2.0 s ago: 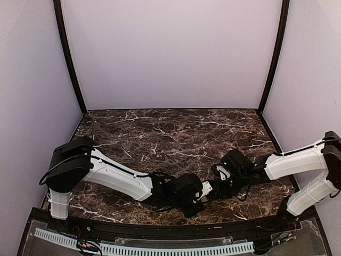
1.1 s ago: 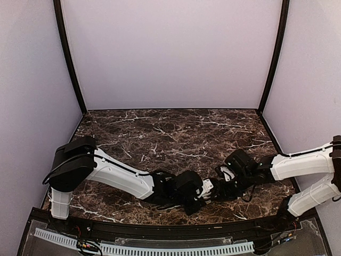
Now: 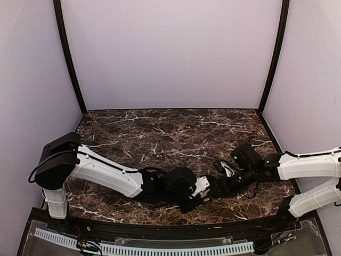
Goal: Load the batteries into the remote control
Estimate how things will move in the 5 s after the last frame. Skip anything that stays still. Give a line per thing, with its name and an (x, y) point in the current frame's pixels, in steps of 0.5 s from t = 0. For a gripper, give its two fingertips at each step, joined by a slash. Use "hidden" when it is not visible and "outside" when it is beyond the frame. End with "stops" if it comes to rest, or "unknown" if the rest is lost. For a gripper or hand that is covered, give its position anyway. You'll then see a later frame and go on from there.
robot's left gripper: (200, 197)/(202, 202) (202, 190)/(204, 195) (203, 191)/(203, 192) (202, 190)/(202, 190) (194, 184)/(199, 194) (186, 183)/(192, 195) (180, 182)/(186, 195) (174, 178)/(181, 191) (173, 177)/(180, 190) (171, 176)/(178, 190) (169, 176)/(176, 190)
robot's right gripper: (208, 195)/(214, 195) (206, 191)/(211, 193) (206, 189)/(207, 190) (208, 180)/(210, 180) (224, 179)/(231, 180) (230, 191)/(251, 196) (239, 188)/(257, 200) (242, 196)/(260, 209) (238, 199)/(254, 215) (236, 184)/(251, 200) (207, 141)/(224, 153)

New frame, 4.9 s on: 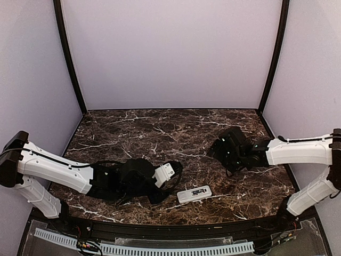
grey battery cover: hidden (256, 160) (256, 160) (256, 160) (256, 160) (253, 161) (251, 163) (249, 165) (247, 163) (224, 139) (200, 125)
robot's left gripper: (169, 176)/(176, 190) (168, 175)/(176, 188) (165, 176)/(172, 189) (165, 175)/(172, 189) (165, 175)/(172, 189) (164, 174)/(171, 188) (163, 174)/(171, 187) (162, 174)/(170, 188) (163, 175)/(171, 188) (175, 159)/(186, 174) (196, 133)/(205, 145)
robot's right gripper: (209, 150)/(226, 162) (234, 118)/(250, 126) (251, 151)/(264, 158) (257, 155)/(265, 160) (253, 155)/(261, 159) (252, 155)/(257, 158) (251, 157)/(255, 159) (249, 160)/(253, 161) (249, 161)/(252, 162) (223, 127)/(226, 129) (200, 114)/(204, 116)

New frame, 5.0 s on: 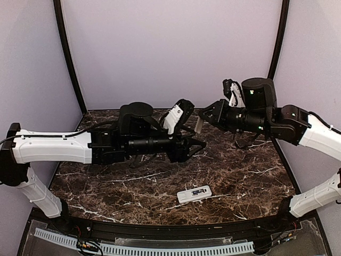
grey battery cover: (199, 125) (198, 123) (198, 122) (198, 122) (196, 120) (195, 132) (194, 148) (194, 154) (194, 150) (193, 147) (193, 146)
robot's left gripper: (196, 133)/(205, 145) (193, 130)/(201, 137) (194, 128)/(200, 133) (196, 126)/(200, 131) (196, 128)/(197, 128) (197, 129)/(198, 130) (191, 152)/(192, 153) (193, 168)/(193, 169) (193, 161)/(194, 161) (193, 158)/(193, 158) (193, 157)/(193, 158)
robot's right gripper: (200, 113)/(203, 115) (199, 111)/(203, 113) (199, 110)/(203, 112) (198, 110)/(202, 112) (197, 110)/(201, 112) (191, 110)/(207, 113) (228, 122)/(227, 106) (208, 154)/(202, 138) (203, 155)/(201, 147) (192, 149)/(191, 147) (192, 150)/(191, 149)

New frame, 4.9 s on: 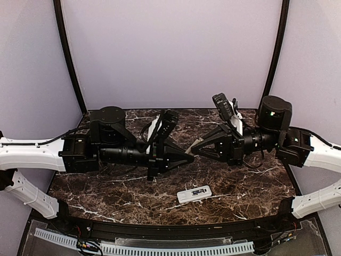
white remote control: (194, 194) (194, 194) (194, 194) (194, 194) (195, 194) (191, 195) (184, 197) (181, 197) stops
grey battery cover: (193, 147) (191, 145) (199, 151) (205, 169) (208, 180) (203, 181) (190, 189) (186, 191) (185, 192) stops
robot's left gripper: (193, 157)/(193, 158) (190, 155)/(190, 156) (175, 147)/(184, 172) (172, 184)/(178, 207) (183, 189)/(188, 205) (180, 195)/(185, 205) (169, 198)/(178, 208) (159, 199)/(170, 213) stops
robot's right gripper: (192, 150)/(191, 149) (190, 146)/(190, 145) (198, 138)/(199, 138) (208, 172)/(209, 173) (208, 176)/(209, 176) (202, 180)/(203, 180) (187, 185)/(188, 186) (183, 185)/(183, 185) (185, 187)/(186, 187) stops

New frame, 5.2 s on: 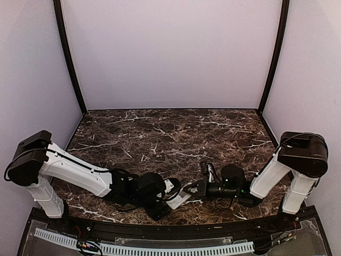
robot's left gripper: (160, 200)/(170, 214) (160, 200)/(170, 214) (160, 200)/(170, 214) (160, 200)/(170, 214) (169, 191)/(180, 207) (178, 186)/(185, 196) (179, 189)/(184, 197) (181, 190)/(185, 195) stops
robot's right gripper: (184, 189)/(184, 190) (183, 188)/(184, 188) (184, 188)/(185, 188) (183, 189)/(184, 189) (183, 189)/(184, 190) (183, 189)/(184, 190) (183, 189)/(184, 190) (183, 189)/(184, 190) (184, 190)/(184, 190) (185, 189)/(187, 190) (188, 180)/(193, 181)

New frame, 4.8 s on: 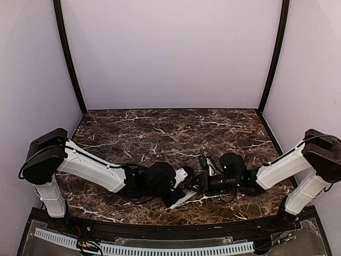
robot's left gripper: (181, 192)/(184, 196) (181, 192)/(184, 196) (181, 192)/(184, 196) (181, 192)/(184, 196) (181, 192)/(184, 196) (180, 193)/(184, 198) (179, 192)/(184, 199) (178, 192)/(185, 201) (176, 195)/(183, 205) (170, 196)/(178, 209) (166, 198)/(172, 210)
robot's right gripper: (185, 186)/(189, 187) (189, 179)/(192, 179) (189, 183)/(191, 183) (189, 183)/(189, 183) (189, 183)/(190, 183) (190, 186)/(191, 186) (189, 187)/(190, 187) (189, 186)/(190, 186) (189, 190)/(191, 190) (189, 187)/(192, 187) (187, 183)/(190, 182)

